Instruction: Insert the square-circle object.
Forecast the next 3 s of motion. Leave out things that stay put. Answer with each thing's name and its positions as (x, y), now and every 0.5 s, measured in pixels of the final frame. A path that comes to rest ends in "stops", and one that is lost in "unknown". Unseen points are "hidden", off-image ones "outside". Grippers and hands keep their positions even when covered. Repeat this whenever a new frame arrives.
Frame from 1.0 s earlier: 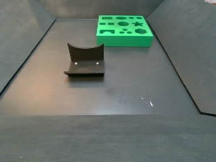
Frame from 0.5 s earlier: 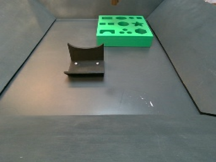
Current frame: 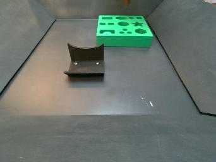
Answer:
brown two-pronged square-circle peg: (127, 2) (133, 5) (137, 7) (137, 7) (138, 7) (138, 7) (136, 7)

